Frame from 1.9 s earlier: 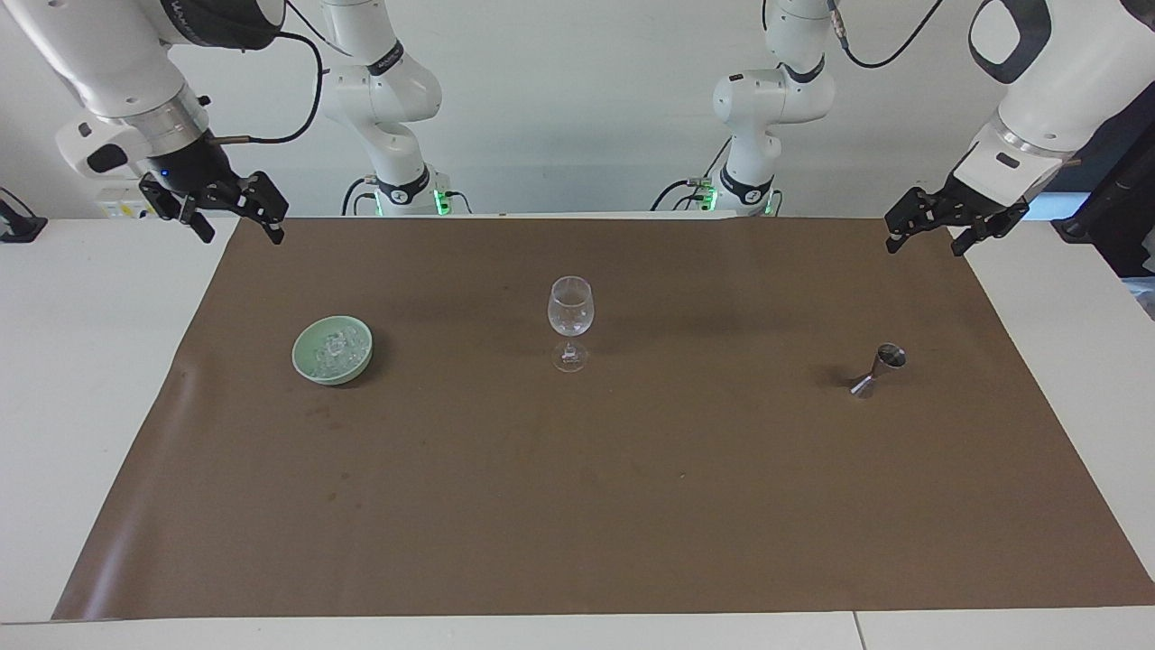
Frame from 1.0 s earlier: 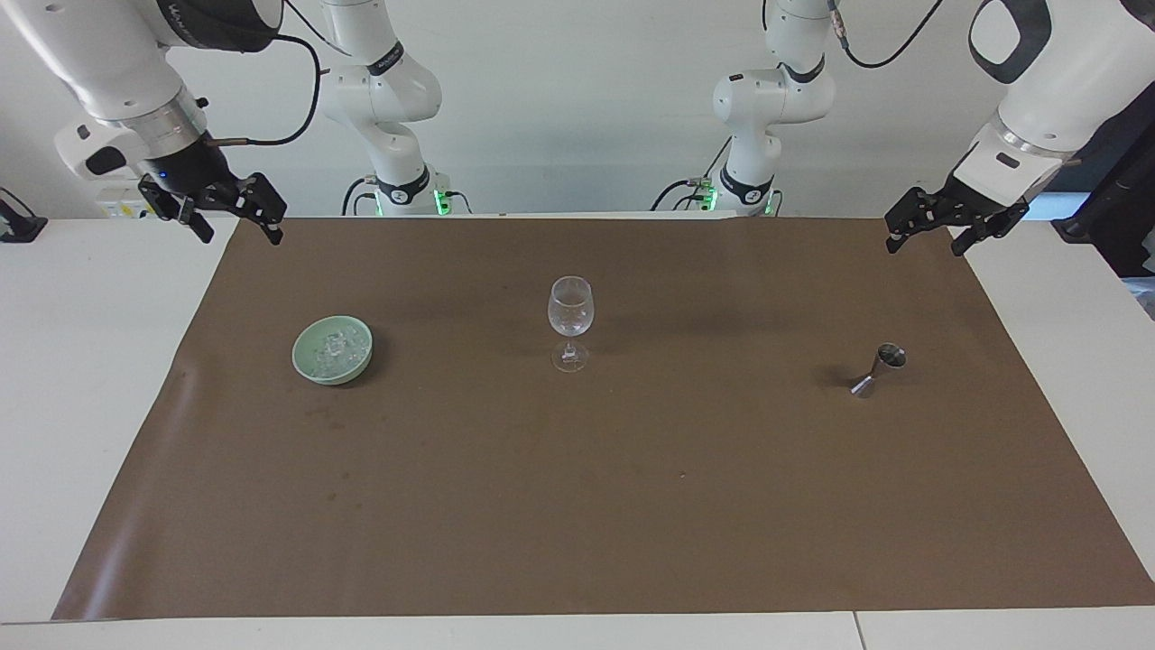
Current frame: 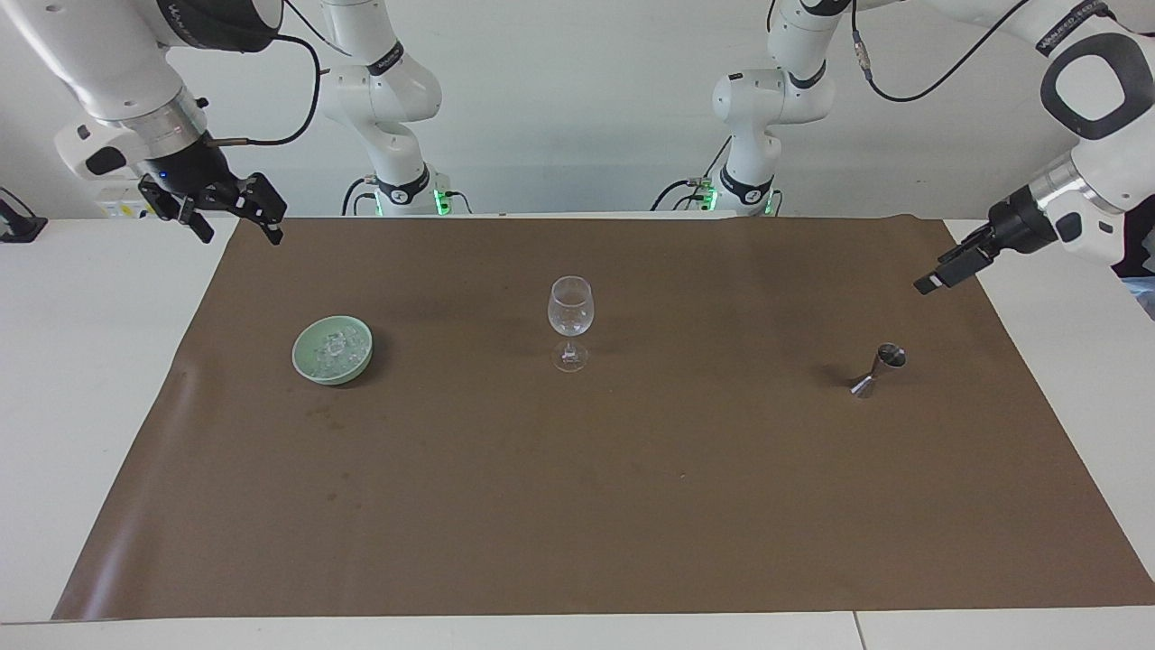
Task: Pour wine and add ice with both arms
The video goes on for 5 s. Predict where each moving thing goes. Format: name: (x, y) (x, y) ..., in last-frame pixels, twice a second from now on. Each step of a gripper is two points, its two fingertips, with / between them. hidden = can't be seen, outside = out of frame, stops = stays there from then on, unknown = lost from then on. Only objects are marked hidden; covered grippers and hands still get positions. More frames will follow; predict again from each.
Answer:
metal jigger: (879, 370) (879, 370) (879, 370) (879, 370) (879, 370) (879, 370) (879, 370) (879, 370) (879, 370) (879, 369) (865, 342)
robot's left gripper: (925, 291)/(944, 266) (981, 354)/(960, 313) (985, 366)/(958, 322) (962, 373)/(933, 329) (921, 374)/(892, 334) (912, 384)/(880, 344) (914, 394)/(876, 357) (894, 394)/(859, 356) (895, 396)/(859, 360) (876, 386)/(868, 378) (866, 358)/(859, 349)
robot's right gripper: (211, 238)/(275, 240) (211, 238)/(275, 240) (211, 238)/(275, 240) (212, 238)/(276, 240) (225, 246)/(289, 246) (258, 283)/(318, 280) (284, 318)/(337, 312) (298, 345)/(348, 339) (312, 350)/(350, 345) (321, 350)/(353, 346) (323, 350)/(351, 346)

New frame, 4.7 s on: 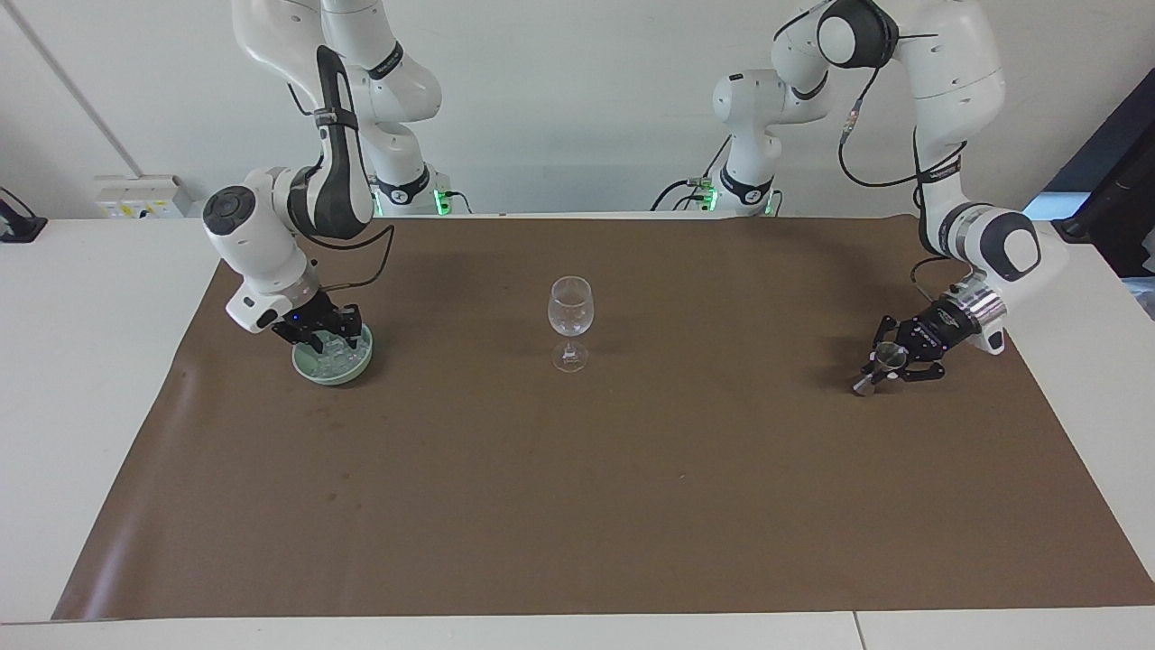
metal jigger: (879, 368) (852, 327) (741, 289) (667, 294) (624, 301) (620, 303) (623, 296) (620, 295) (616, 293) stops
clear ice cube: (334, 345) (334, 345) (334, 345) (334, 345) (334, 345) (332, 345) (329, 345) (333, 333) (346, 317) (360, 302) (373, 296)
robot's left gripper: (875, 382)/(866, 373) (843, 338)/(836, 328) (731, 300)/(730, 290) (641, 307)/(640, 297) (620, 318)/(620, 307) (617, 320)/(617, 309) (621, 311)/(623, 301) (620, 309)/(623, 299) stops
robot's right gripper: (321, 350)/(353, 346) (324, 350)/(351, 347) (321, 350)/(344, 347) (322, 349)/(345, 346) (327, 348)/(343, 346) (328, 348)/(342, 346) (324, 347)/(339, 344) (322, 332)/(338, 329) (341, 313)/(357, 310) (354, 301)/(371, 298) (364, 297)/(380, 295)

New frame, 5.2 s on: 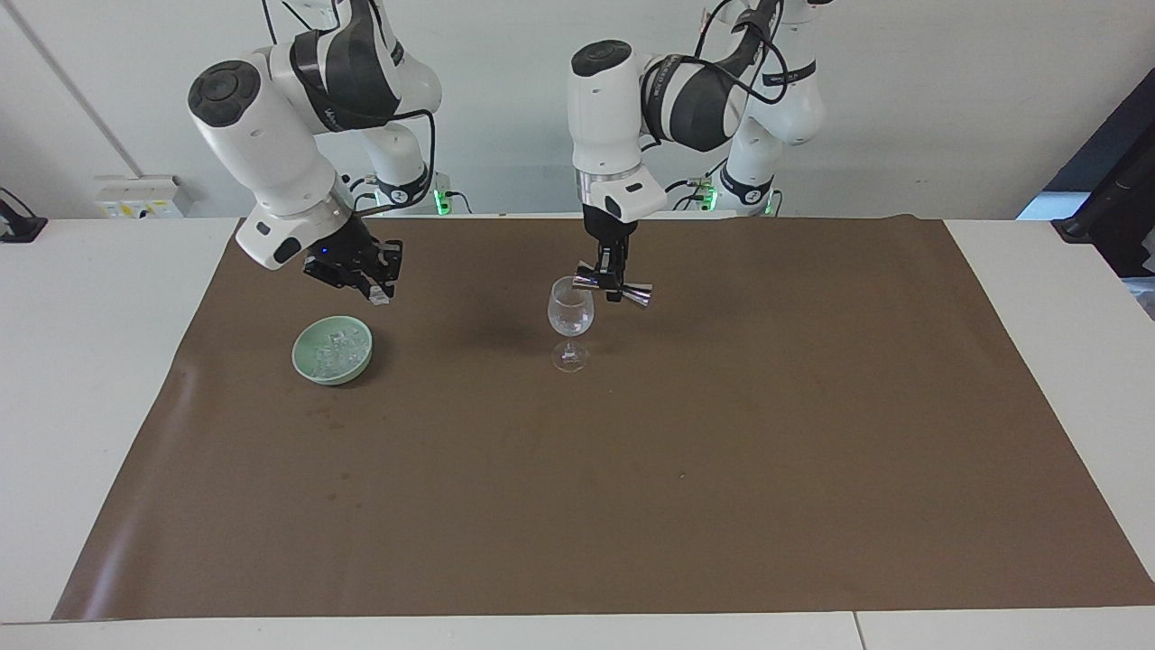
metal jigger: (614, 285) (675, 292) (763, 302) (852, 302) (879, 344) (875, 363) (866, 370) stops
clear ice cube: (379, 294) (460, 276) (559, 256) (568, 285) (569, 290) (570, 320) stops
robot's left gripper: (615, 301)/(617, 292) (659, 310)/(660, 301) (761, 316)/(760, 307) (848, 316)/(844, 307) (871, 357)/(865, 347) (869, 376)/(862, 366) (877, 386)/(856, 359) (914, 384)/(883, 345) (977, 363)/(954, 323) (1011, 302)/(1012, 282) (1006, 271)/(1035, 261)
robot's right gripper: (373, 295)/(389, 293) (438, 277)/(455, 275) (556, 256)/(573, 254) (564, 284)/(579, 283) (562, 285)/(579, 284) (543, 283)/(581, 282) (423, 280)/(482, 282) (302, 275)/(361, 279) (239, 258)/(301, 265) (217, 250)/(279, 255) (201, 247)/(267, 250)

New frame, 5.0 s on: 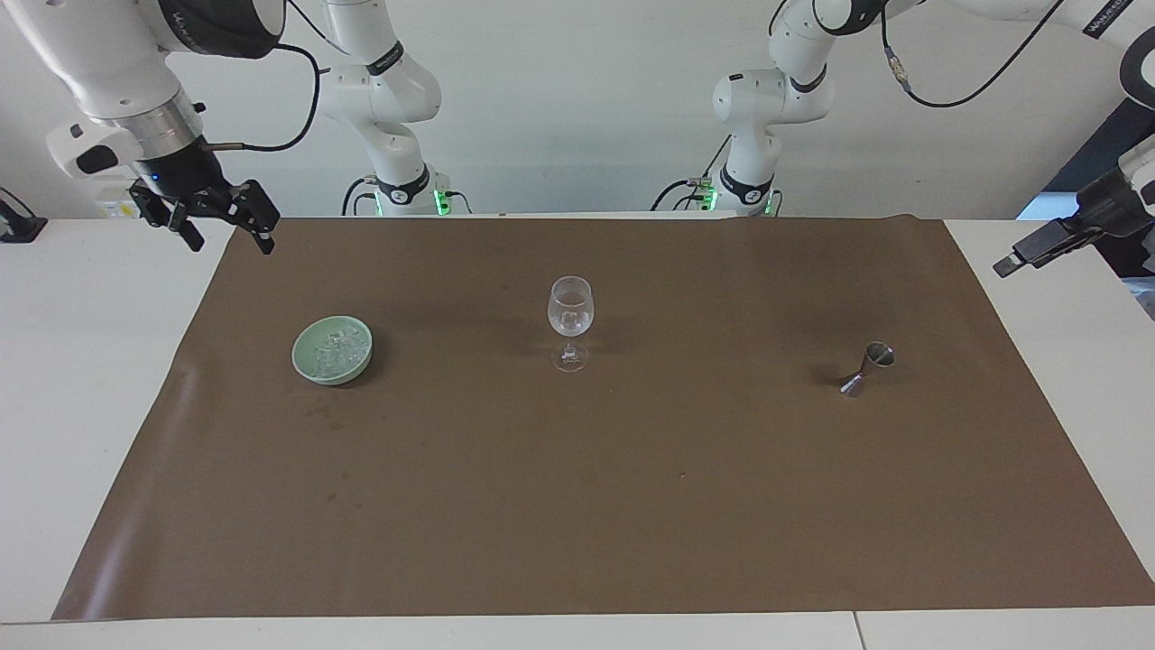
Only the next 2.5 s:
robot's left gripper: (1004, 270)/(1035, 261) (939, 255)/(996, 254) (901, 236)/(960, 238) stops

